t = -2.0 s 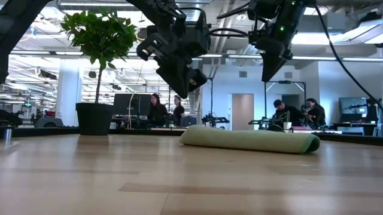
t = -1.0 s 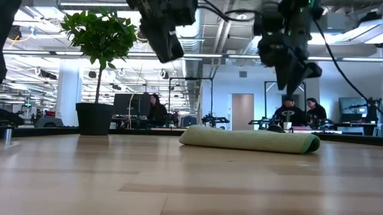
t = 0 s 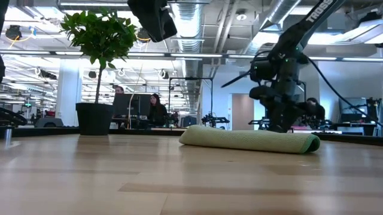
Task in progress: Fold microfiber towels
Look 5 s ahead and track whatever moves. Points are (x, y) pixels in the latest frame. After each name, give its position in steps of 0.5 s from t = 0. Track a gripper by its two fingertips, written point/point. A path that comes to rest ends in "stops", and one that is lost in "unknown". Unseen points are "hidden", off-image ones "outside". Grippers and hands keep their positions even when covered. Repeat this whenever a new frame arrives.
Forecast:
green microfiber towel: (250, 140) (250, 140) (250, 140) (277, 119) (277, 118) (271, 123) (264, 127) (263, 131) (265, 135) stops
robot's left gripper: (159, 40)/(158, 39) (159, 40)/(158, 39) (160, 42)/(159, 41) (160, 42)/(159, 41) (160, 42)/(159, 41) (159, 42)/(158, 41) (147, 44)/(146, 43) (144, 45)/(143, 44) (147, 48)/(146, 46) (151, 47)/(150, 46) (150, 46)/(150, 45)
robot's right gripper: (273, 131)/(284, 134) (269, 134)/(278, 138) (275, 131)/(276, 131) (283, 79)/(283, 79) (271, 38)/(271, 38) (250, 67)/(250, 67) (239, 97)/(239, 97) (236, 108)/(240, 111) (254, 90)/(262, 94) (260, 121)/(269, 122) (265, 129)/(274, 131)

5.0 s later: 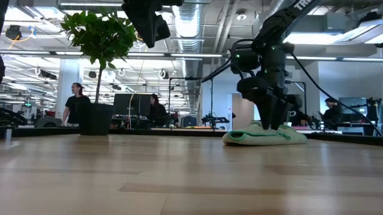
robot's right gripper: (265, 129)/(274, 131) (248, 123)/(256, 129) (214, 104)/(220, 113) (228, 88)/(234, 95) (242, 114)/(248, 120) (244, 118)/(251, 123) (250, 125)/(256, 130) (258, 126)/(265, 132) (273, 121)/(278, 128) (292, 107)/(295, 115) (288, 117)/(282, 121)

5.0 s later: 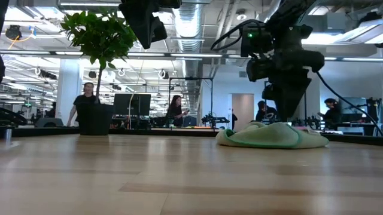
green microfiber towel: (272, 136) (272, 136) (274, 137) (277, 132) (278, 129) (278, 127) (278, 127) (277, 126) (275, 125) (267, 124) (262, 126)
robot's left gripper: (146, 48)/(145, 46) (146, 48)/(145, 46) (157, 49)/(157, 48) (168, 60)/(168, 60) (210, 88)/(208, 89) (251, 109)/(250, 112) (262, 128)/(262, 132) (261, 137)/(262, 141) (260, 132)/(260, 132) (235, 104)/(235, 104) (222, 114)/(221, 114)
robot's right gripper: (288, 117)/(282, 121) (294, 124)/(284, 129) (317, 132)/(311, 137) (325, 119)/(324, 119) (312, 95)/(311, 96) (312, 95)/(311, 96) (310, 95)/(309, 96) (303, 93)/(302, 94) (302, 93)/(301, 94) (305, 94)/(304, 95) (306, 94)/(305, 95)

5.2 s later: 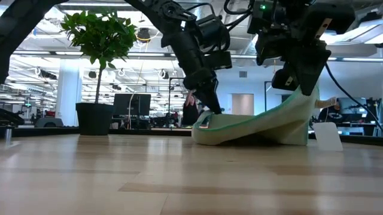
green microfiber towel: (262, 127) (261, 125) (263, 108) (249, 82) (230, 67) (212, 51) (218, 69) (229, 87) (240, 104) (241, 119) (233, 126)
robot's left gripper: (221, 114)/(221, 114) (213, 115)/(213, 115) (210, 64)/(210, 64) (194, 12)/(194, 12) outside outside outside (158, 23)/(158, 23) (145, 38)/(145, 38) (147, 72)/(147, 72) (154, 79)/(154, 79)
robot's right gripper: (305, 94)/(305, 95) (304, 96)/(304, 97) (305, 70)/(305, 70) (287, 41)/(288, 41) (267, 15)/(268, 15) outside (271, 12)/(271, 13) (300, 36)/(300, 37) (344, 54)/(344, 55) (315, 95)/(316, 96) (298, 113)/(300, 113)

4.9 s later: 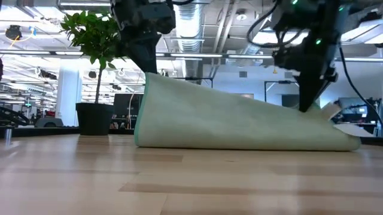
green microfiber towel: (235, 125) (229, 128) (238, 137) (238, 139) (238, 140) (239, 140) (240, 136) (247, 131) (266, 131) (278, 133) (284, 136)
robot's left gripper: (153, 78)/(153, 78) (156, 89)/(156, 89) (158, 109)/(161, 110) (160, 105)/(158, 101) (164, 118)/(161, 119) (157, 143)/(154, 147) (165, 134)/(164, 134) (228, 93)/(228, 93) (281, 91)/(281, 91) (291, 97)/(291, 97) (290, 94)/(294, 96)
robot's right gripper: (302, 111)/(303, 111) (283, 114)/(285, 114) (281, 114)/(284, 114) (275, 104)/(280, 105) (267, 83)/(270, 87) (264, 64)/(267, 69) (268, 46)/(270, 52) (277, 22)/(279, 30) (282, 12)/(284, 21) stops

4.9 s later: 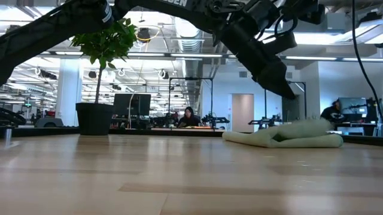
green microfiber towel: (284, 136) (284, 136) (284, 136) (284, 136) (285, 137) (300, 130) (326, 117) (352, 104) hidden hidden hidden
robot's left gripper: (293, 94)/(295, 97) (262, 59)/(264, 55) outside outside outside outside outside outside outside outside outside
robot's right gripper: (283, 13)/(284, 21) (318, 20)/(315, 27) (321, 31)/(312, 40) (313, 90)/(298, 94) (298, 137)/(286, 132) (300, 150)/(287, 143) (297, 143)/(296, 142) (355, 80)/(354, 80) outside outside outside

